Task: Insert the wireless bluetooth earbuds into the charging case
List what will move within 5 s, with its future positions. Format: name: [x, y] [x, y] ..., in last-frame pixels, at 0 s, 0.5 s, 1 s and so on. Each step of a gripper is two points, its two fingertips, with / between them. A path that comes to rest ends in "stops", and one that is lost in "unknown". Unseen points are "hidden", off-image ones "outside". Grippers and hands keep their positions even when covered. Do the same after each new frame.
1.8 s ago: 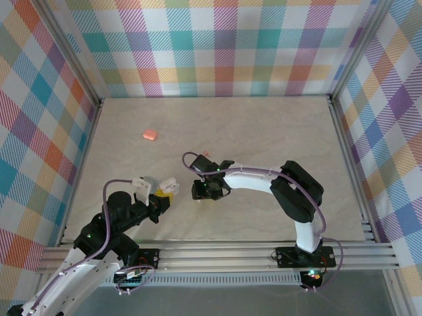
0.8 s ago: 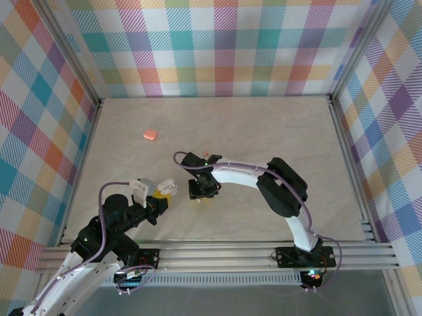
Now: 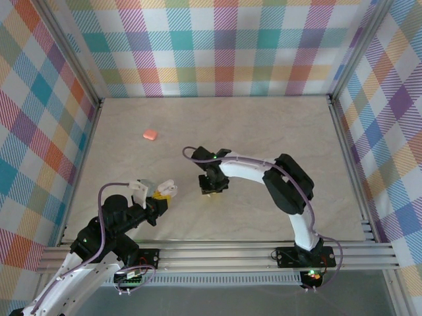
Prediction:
white charging case: [168, 188] [177, 187] [181, 184] [180, 184] [182, 184] [188, 182] [193, 180] [198, 178] [204, 174] [206, 172] [206, 169]
white earbud: [209, 195] [226, 191] [226, 191] [226, 191] [227, 191] hidden hidden hidden hidden hidden hidden
robot's left gripper: [167, 195]/[169, 196] [177, 193]/[179, 194] [180, 190]/[182, 191] [179, 191]/[181, 192] [182, 190]/[183, 192] [185, 189]/[187, 190] [188, 187]/[190, 189] [197, 183]/[199, 185] [202, 180]/[204, 182] [207, 176]/[209, 177] [209, 172]/[210, 174]
robot's right gripper: [207, 192]/[213, 191] [225, 187]/[231, 187] [222, 187]/[231, 187] [225, 187]/[231, 187] [226, 187]/[230, 186] [224, 179]/[229, 178] [224, 169]/[228, 169] [223, 167]/[227, 166] [216, 162]/[219, 161] [213, 157]/[216, 157] [202, 161]/[205, 160]

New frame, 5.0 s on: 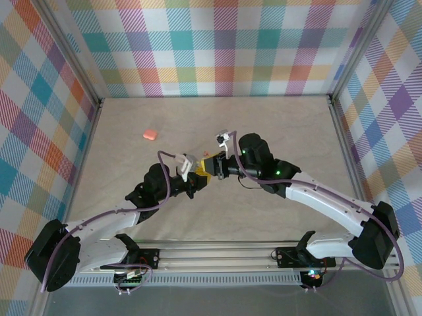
white charging case: [206, 169] [205, 166] [205, 165] [205, 162] [204, 161] [204, 159] [202, 155] [202, 154] [202, 155] stops
robot's left gripper: [209, 172]/[210, 174] [208, 169]/[210, 171] [209, 169]/[210, 171] [208, 166]/[210, 168] [207, 165]/[209, 167] [206, 164]/[208, 166] [204, 161]/[206, 163] [203, 161]/[205, 162] [203, 161]/[205, 163] [203, 163]/[205, 164] [203, 166]/[205, 167]
robot's right gripper: [202, 161]/[205, 160] [201, 163]/[204, 161] [201, 159]/[204, 157] [202, 157]/[205, 156] [203, 156]/[206, 155] [204, 156]/[206, 155] [204, 152]/[206, 151] [200, 154]/[203, 153] [198, 154]/[201, 153] [198, 157]/[201, 156] [197, 161]/[201, 160]

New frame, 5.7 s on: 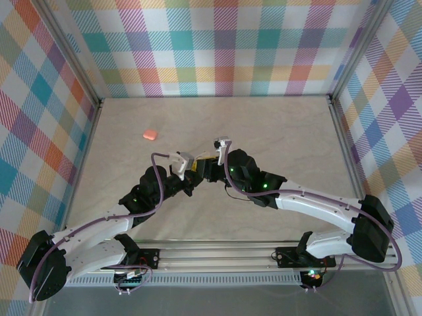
white charging case: [202, 161] [202, 161] [202, 162] [202, 161] [202, 158] [201, 159] [202, 161] [204, 163] [206, 166] stops
robot's right gripper: [196, 162]/[202, 161] [198, 161]/[204, 160] [200, 161]/[206, 160] [206, 161]/[211, 161] [209, 161]/[213, 162] [209, 163]/[212, 164] [211, 165]/[214, 165] [207, 166]/[209, 166] [210, 169]/[212, 168] stops

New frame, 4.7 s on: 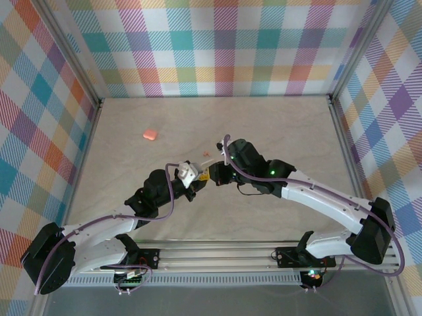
robot's right gripper: [209, 171]/[211, 171] [208, 172]/[210, 171] [204, 174]/[210, 172] [202, 172]/[209, 170] [200, 172]/[208, 170] [197, 172]/[207, 169] [197, 171]/[207, 168] [198, 170]/[207, 167] [198, 169]/[207, 166] [198, 169]/[207, 166] [197, 165]/[206, 162]

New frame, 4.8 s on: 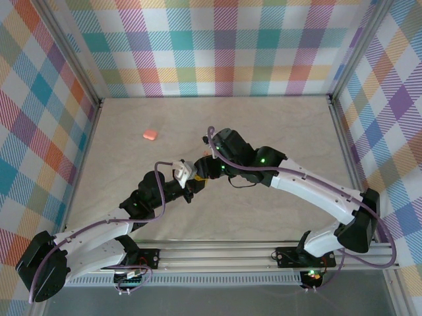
white charging case: [206, 169] [208, 170] [210, 171] [210, 171] [210, 172] [212, 174] [218, 176] [223, 177] [226, 178] stops
white earbud: hidden [213, 172] hidden hidden hidden [218, 175] [223, 176] [228, 177] [231, 176] stops
robot's left gripper: [206, 173]/[208, 176] [207, 175]/[209, 177] [210, 176]/[212, 178] [210, 176]/[212, 179] [210, 177]/[211, 180] [211, 180]/[212, 182] [220, 180]/[221, 182] [222, 182]/[223, 184] [223, 180]/[224, 183] [226, 178]/[226, 180] [227, 177]/[227, 179]
robot's right gripper: [197, 167]/[206, 164] [208, 158]/[211, 157] [207, 176]/[209, 175] [207, 175]/[208, 174] [205, 174]/[207, 173] [217, 153]/[226, 150] [216, 165]/[225, 163] [214, 170]/[219, 169] [225, 162]/[233, 161] [220, 168]/[226, 170] [223, 168]/[227, 167]

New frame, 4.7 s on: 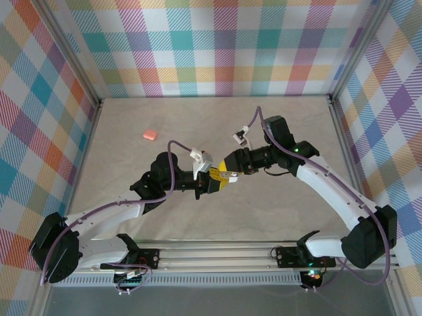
white charging case: [229, 176] [228, 176] [228, 178] [231, 178] [233, 179] [228, 171] [226, 165] [226, 160] [234, 153] [246, 147] [246, 148]
robot's left gripper: [226, 178]/[227, 180] [226, 177]/[227, 179] [225, 180]/[226, 182] [229, 179]/[229, 181] [229, 181]/[230, 182] [225, 174]/[225, 175] [223, 168]/[224, 169] [223, 165]/[224, 167] [197, 157]/[214, 167] [153, 157]/[175, 155] [132, 148]/[151, 138]
robot's right gripper: [220, 169]/[225, 170] [224, 166]/[229, 164] [227, 168]/[230, 165] [227, 165]/[230, 165] [229, 169]/[230, 168] [236, 172]/[241, 166] [230, 170]/[234, 168] [226, 166]/[227, 165] [238, 151]/[240, 152] [248, 149]/[250, 151] [246, 149]/[252, 155]

